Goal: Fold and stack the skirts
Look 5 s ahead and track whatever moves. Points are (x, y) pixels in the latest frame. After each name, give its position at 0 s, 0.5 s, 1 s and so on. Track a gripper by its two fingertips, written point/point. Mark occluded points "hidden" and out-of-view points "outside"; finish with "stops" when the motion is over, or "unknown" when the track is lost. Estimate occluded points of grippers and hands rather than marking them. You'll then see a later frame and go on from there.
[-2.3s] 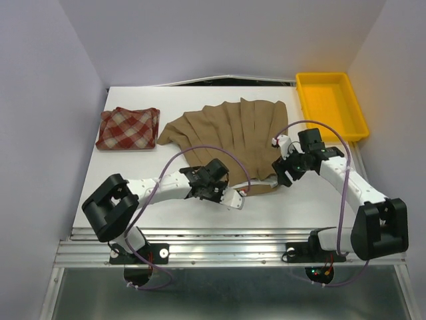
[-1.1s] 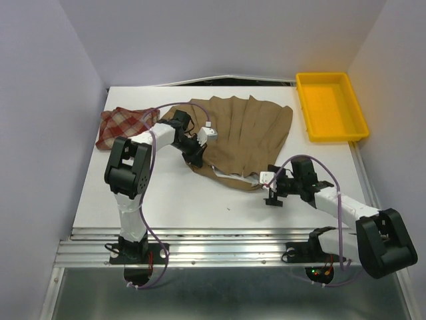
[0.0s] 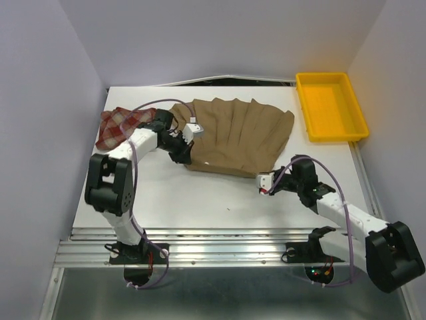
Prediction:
brown pleated skirt: (233, 136) (218, 147) (224, 142) (223, 63) (225, 98) (227, 130) (230, 157) stops
robot's left gripper: (191, 162)/(191, 162) (169, 127)/(169, 127) (173, 92)/(173, 92) (179, 27)/(179, 27) (188, 118)/(188, 118) (189, 163)/(189, 163) (186, 175)/(189, 195) (193, 170)/(198, 177) (205, 184)/(207, 199) (202, 183)/(205, 199) (204, 186)/(204, 186)
robot's right gripper: (259, 174)/(259, 174) (266, 117)/(266, 117) (261, 93)/(261, 93) (269, 24)/(269, 24) (261, 116)/(261, 116) (265, 157)/(265, 157) (269, 196)/(269, 171) (257, 162)/(260, 151) (252, 194)/(253, 178) (258, 196)/(259, 187) (258, 188)/(258, 188)

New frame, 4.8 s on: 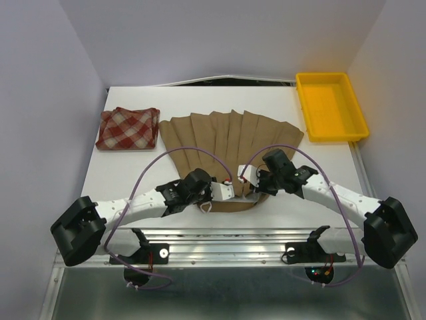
brown pleated skirt: (230, 157) (228, 158) (227, 170) (227, 177) (228, 178) stops
robot's left gripper: (205, 183)/(206, 190) (201, 185)/(201, 185) (195, 208)/(195, 208) (196, 218)/(191, 226) (201, 186)/(197, 206) (175, 178)/(181, 186) (188, 152)/(194, 157) (196, 125)/(204, 132) (180, 143)/(189, 151) (169, 142)/(180, 150) (165, 149)/(167, 150)
robot's right gripper: (258, 190)/(258, 187) (259, 187)/(259, 187) (267, 207)/(267, 207) (273, 228)/(262, 214) (263, 202)/(258, 178) (258, 190)/(257, 177) (254, 198)/(253, 188) (224, 204)/(224, 193) (243, 176)/(248, 165) (223, 125)/(230, 111) (229, 126)/(233, 117)

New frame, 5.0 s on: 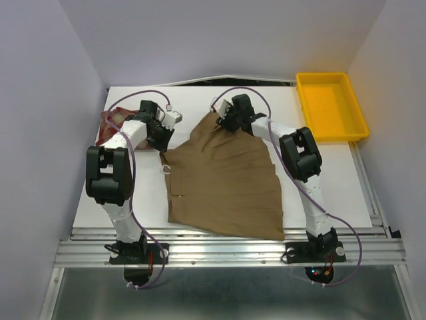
brown pleated skirt: (228, 181) (238, 178) (238, 178) (238, 178) (236, 179) (235, 178) (235, 178) (235, 179) (221, 161) (220, 144) (212, 149)
robot's left gripper: (165, 149)/(167, 150) (165, 146)/(174, 152) (184, 120)/(194, 129) (189, 143)/(190, 143) (184, 134)/(184, 134) (179, 147)/(179, 147) (179, 147)/(179, 147) (179, 148)/(179, 148) (174, 125)/(174, 125) (173, 115)/(173, 115) (160, 119)/(160, 119)
robot's right gripper: (229, 126)/(233, 117) (254, 139)/(257, 133) (246, 126)/(252, 115) (248, 127)/(253, 118) (249, 133)/(253, 125) (255, 124)/(262, 107) (249, 131)/(251, 114) (248, 134)/(248, 131) (253, 113)/(253, 113) (256, 75)/(256, 75) (250, 98)/(250, 98)

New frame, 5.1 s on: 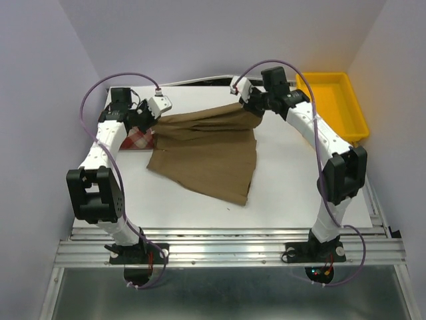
brown pleated skirt: (210, 151) (209, 159) (208, 167) (206, 171) (205, 171) (205, 172) (204, 173) (231, 142) (232, 142) (237, 144) (235, 139)
robot's left gripper: (157, 122)/(157, 122) (154, 140)/(154, 140) (151, 154)/(151, 154) (151, 166)/(151, 166) (149, 159)/(150, 165) (149, 154)/(151, 163) (143, 141)/(150, 148) (143, 140)/(150, 146) (169, 138)/(173, 143) (191, 166)/(193, 170) (182, 149)/(191, 161)
robot's right gripper: (247, 107)/(247, 107) (245, 124)/(245, 124) (235, 148)/(235, 148) (229, 189)/(229, 189) (226, 193)/(226, 191) (225, 167)/(230, 157) (222, 178)/(226, 171) (244, 140)/(249, 129) (240, 123)/(250, 112) (267, 159)/(276, 161) (254, 140)/(261, 144)

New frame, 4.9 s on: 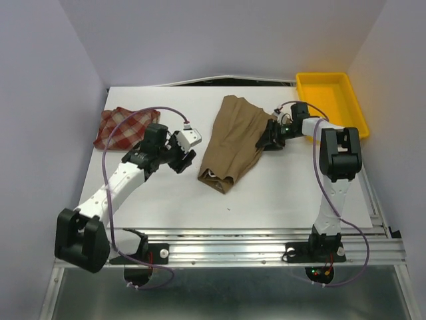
brown pleated skirt: (236, 141) (233, 134) (231, 131) stops
robot's left gripper: (184, 152)/(192, 164) (192, 155)/(199, 168) (215, 160)/(220, 173) (217, 154)/(223, 167) (214, 153)/(220, 167) (222, 155)/(225, 170) (223, 164)/(224, 178) (220, 167)/(220, 167) stops
robot's right gripper: (256, 146)/(262, 149) (247, 140)/(255, 143) (251, 171)/(258, 177) (243, 177)/(247, 181) (241, 176)/(243, 177) (242, 177)/(242, 177) (242, 178)/(242, 178) (243, 178)/(243, 178) (241, 177)/(243, 179) (242, 180)/(243, 181) (237, 178)/(240, 181)

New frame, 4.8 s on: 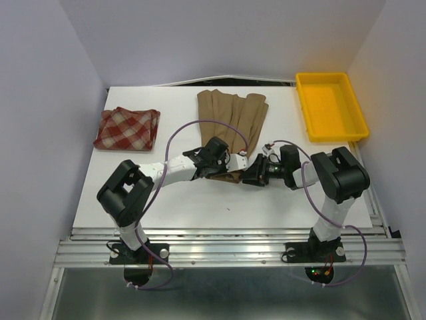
brown pleated skirt: (230, 131) (228, 132) (226, 133) (227, 137) (228, 140) (228, 140) (225, 139) stops
robot's left gripper: (217, 167)/(217, 167) (216, 167)/(216, 167) (208, 171)/(208, 171) (211, 172)/(211, 179) (219, 163)/(221, 168) (230, 182)/(231, 184) (229, 187)/(229, 188) (201, 180)/(203, 187) (182, 171)/(186, 186) (188, 166)/(190, 187) (187, 161)/(193, 182)
robot's right gripper: (239, 177)/(243, 181) (238, 179)/(238, 179) (240, 181)/(240, 181) (235, 188)/(235, 188) (240, 182)/(244, 183) (256, 148)/(260, 149) (237, 135)/(240, 136) (237, 150)/(240, 150) (232, 148)/(239, 146) (224, 171)/(236, 175) (218, 175)/(229, 185)

